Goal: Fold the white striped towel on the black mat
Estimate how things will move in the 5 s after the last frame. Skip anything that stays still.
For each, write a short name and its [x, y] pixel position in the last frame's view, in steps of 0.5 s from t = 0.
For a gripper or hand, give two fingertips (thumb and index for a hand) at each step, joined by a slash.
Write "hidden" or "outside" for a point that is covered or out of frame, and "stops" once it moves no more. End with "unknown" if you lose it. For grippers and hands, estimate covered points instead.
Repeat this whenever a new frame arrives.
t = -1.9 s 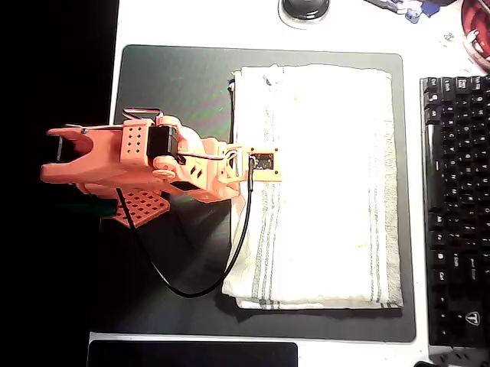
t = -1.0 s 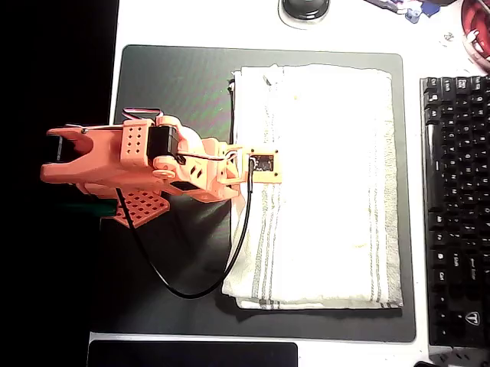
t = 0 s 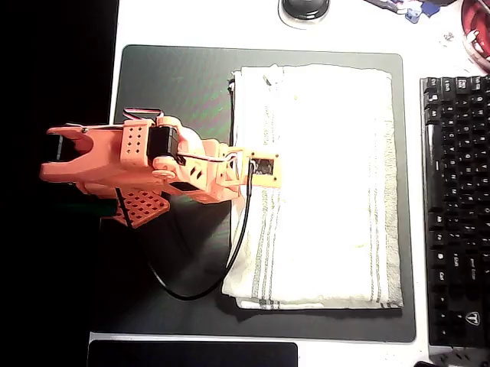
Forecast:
white striped towel: [315, 188] [315, 188] [315, 188] [315, 188] [315, 188] [315, 188] [315, 184] [316, 175] [315, 180] [311, 198] [308, 216]
orange robot gripper: [237, 186]/[238, 196] [244, 158]/[246, 168] [254, 132]/[258, 144] [270, 110]/[274, 125] [286, 89]/[290, 107] [294, 82]/[298, 97] [295, 83]/[299, 91] [306, 72]/[309, 78] [325, 108]/[325, 114] [324, 201]/[322, 207] [300, 270]/[294, 275]
human hand: outside outside outside outside outside [54, 301]/[94, 265] [44, 302]/[85, 264] [24, 302]/[67, 256] outside outside outside

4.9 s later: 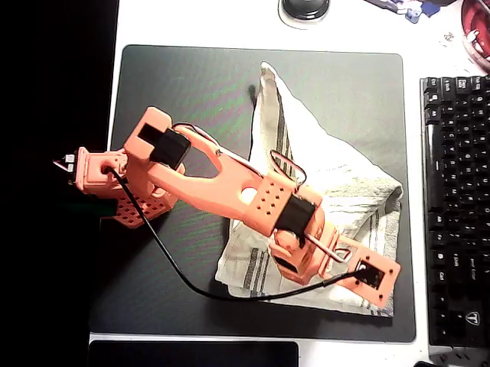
white striped towel: [308, 216] [308, 217] [308, 219] [308, 219] [307, 219] [306, 227] [313, 239] [315, 242] stops
orange robot gripper: [299, 273]/[295, 278] [302, 259]/[291, 267] [304, 240]/[288, 253] [303, 211]/[288, 231] [297, 217]/[291, 226] [337, 238]/[332, 244] [367, 289]/[363, 294] [369, 294]/[354, 310] [349, 262]/[332, 282] [306, 195]/[303, 217] [273, 141]/[283, 166]

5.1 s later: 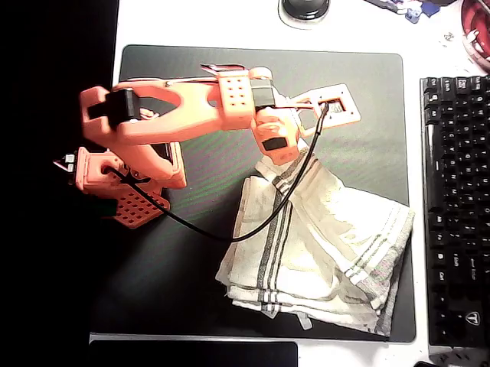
white striped towel: [315, 242] [315, 242] [315, 246] [315, 255] [305, 266] [301, 272] [301, 272] [301, 272] [301, 271] [296, 259] [296, 257]
orange robot gripper: [276, 141]/[286, 168] [274, 162]/[278, 171] [282, 180]/[284, 186] [270, 240]/[271, 246] [243, 285]/[244, 291] [228, 299]/[228, 311] [237, 239]/[239, 255] [244, 226]/[246, 244] [241, 237]/[243, 244] [246, 213]/[247, 221] [253, 202]/[256, 215]

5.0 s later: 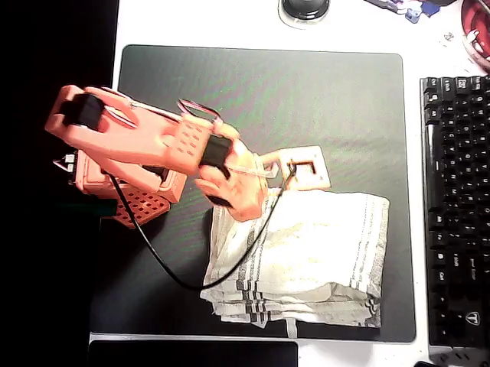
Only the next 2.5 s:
orange robot gripper: [253, 205]/[256, 218] [251, 174]/[254, 185] [244, 178]/[247, 188] [240, 181]/[242, 191] stops

